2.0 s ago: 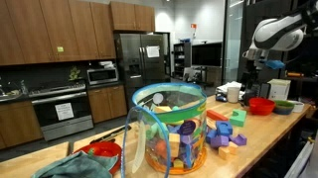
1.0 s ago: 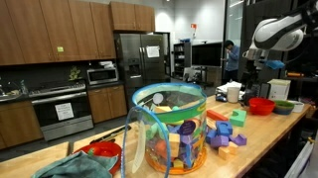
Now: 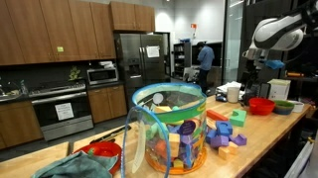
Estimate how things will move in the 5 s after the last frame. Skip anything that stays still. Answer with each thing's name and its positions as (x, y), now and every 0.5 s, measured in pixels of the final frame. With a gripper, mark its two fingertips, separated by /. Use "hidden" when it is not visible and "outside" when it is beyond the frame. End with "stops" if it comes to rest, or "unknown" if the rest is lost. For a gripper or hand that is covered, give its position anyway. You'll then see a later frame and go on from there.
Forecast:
robot gripper: (241, 89)/(249, 91) (227, 79)/(234, 81) (213, 69)/(218, 71) (202, 61)/(205, 63) (203, 62)/(206, 64) (200, 58)/(203, 59) (185, 57)/(189, 59) (171, 63)/(175, 64) (166, 70)/(172, 72) (166, 73)/(174, 75) (167, 72)/(176, 74)

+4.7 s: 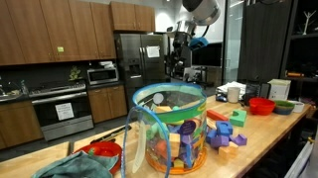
robot gripper: (166, 73)/(175, 76) (167, 71)/(177, 73) (167, 68)/(180, 70) (167, 78)/(179, 81) (169, 89)/(181, 92) (172, 93)/(187, 96) (169, 94)/(183, 98) (160, 100)/(176, 105) (153, 107)/(171, 111) (156, 110)/(174, 113) (160, 120)/(178, 122)

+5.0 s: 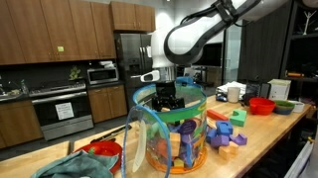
robot gripper: (160, 120)/(178, 122) (160, 124)/(178, 125) (159, 125)/(176, 126) (157, 125)/(174, 127) (158, 126)/(172, 128) (162, 128)/(171, 129) (165, 129)/(170, 130) stops

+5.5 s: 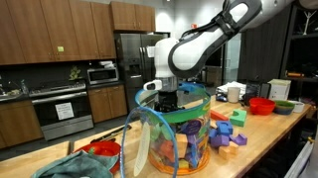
robot gripper: (165, 130)/(170, 131) (161, 130)/(166, 131) (158, 131)/(163, 132) stops

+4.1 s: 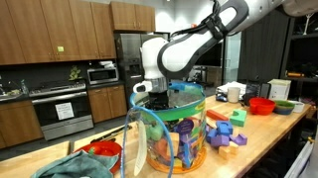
robot gripper: (160, 130)/(164, 131) (159, 130)/(163, 131) (158, 130)/(163, 131) (158, 129)/(163, 130) (163, 129)/(168, 129) (165, 129)/(171, 129) (164, 128)/(175, 127) (161, 126)/(178, 122) (172, 121)/(189, 117) (168, 125)/(183, 122) (162, 129)/(177, 126)

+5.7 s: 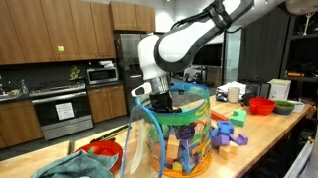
clear toy block tub with lid: (175, 130) (177, 129) (177, 129) (179, 127) (180, 126) (182, 124) (182, 123) (180, 123) stops
robot gripper: (161, 131)/(177, 127) (168, 133)/(182, 130) (169, 133)/(184, 130) (170, 133)/(182, 130) (172, 133)/(179, 131) (173, 133)/(178, 131) (172, 129)/(177, 127) (173, 128)/(177, 127) (176, 127)/(180, 125) (175, 119)/(186, 115) (166, 118)/(179, 115)

